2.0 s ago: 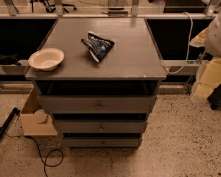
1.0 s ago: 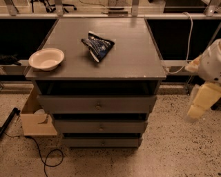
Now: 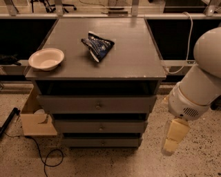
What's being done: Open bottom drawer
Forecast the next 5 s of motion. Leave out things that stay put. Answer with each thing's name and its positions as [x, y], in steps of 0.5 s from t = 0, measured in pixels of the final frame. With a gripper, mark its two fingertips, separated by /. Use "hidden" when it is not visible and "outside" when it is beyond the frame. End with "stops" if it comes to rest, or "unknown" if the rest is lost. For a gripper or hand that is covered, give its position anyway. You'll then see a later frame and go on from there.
robot gripper with yellow fingers: [167, 153]/[162, 102] [164, 155]/[161, 107] [162, 157]/[159, 111] [160, 159]/[158, 117] [159, 162]/[157, 122] [158, 166]/[159, 125] [155, 171]/[166, 132] [155, 170]/[168, 132] [145, 173]/[161, 138] [127, 176]/[145, 141] [117, 172]/[138, 139]

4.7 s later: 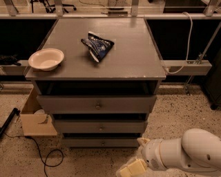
robot gripper with yellow fingers: [118, 175]/[138, 139] [117, 171]/[138, 139] [114, 162]/[136, 134] [112, 154]/[136, 131] [114, 153]/[139, 132] [118, 154]/[141, 137] [123, 156]/[144, 142] [124, 158]/[146, 150] [120, 159]/[142, 151] [113, 159]/[134, 144] [112, 162]/[132, 143]

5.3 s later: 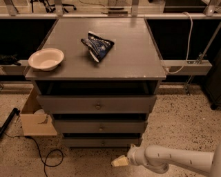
robot gripper with yellow fingers: [112, 164]/[132, 144] [112, 165]/[130, 143] [110, 166]/[129, 143] [110, 165]/[127, 142] [112, 160]/[128, 138] [112, 160]/[128, 137] [112, 157]/[128, 134] [113, 155]/[127, 133] [113, 155]/[127, 133] [113, 153]/[129, 133] [113, 151]/[130, 133]

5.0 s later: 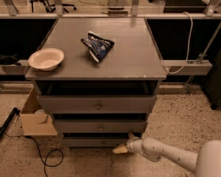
robot gripper with yellow fingers: [113, 151]/[130, 133] [115, 155]/[131, 135] [113, 153]/[128, 133] [112, 154]/[127, 133] [111, 154]/[126, 133] [111, 153]/[126, 133] [112, 152]/[127, 133] [111, 152]/[126, 133] [109, 153]/[125, 133] [110, 151]/[124, 133] [113, 146]/[123, 135]

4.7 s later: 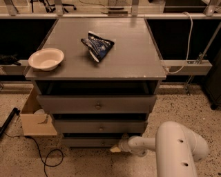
robot gripper with yellow fingers: [110, 150]/[124, 133] [114, 145]/[123, 136] [115, 143]/[122, 137] [115, 143]/[122, 137] [116, 143]/[123, 136] [117, 144]/[123, 136] [117, 144]/[123, 136] [117, 144]/[123, 136] [115, 148]/[126, 135] [113, 151]/[127, 134] [114, 149]/[126, 134]

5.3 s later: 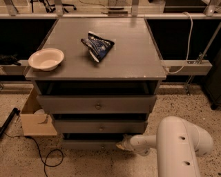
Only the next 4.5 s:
robot gripper with yellow fingers: [116, 145]/[123, 136] [117, 146]/[123, 137] [118, 149]/[123, 140] [119, 152]/[123, 145] [119, 151]/[123, 144] [118, 154]/[125, 143] [115, 161]/[131, 139] [116, 159]/[130, 140] [118, 153]/[126, 142] [121, 152]/[125, 144]

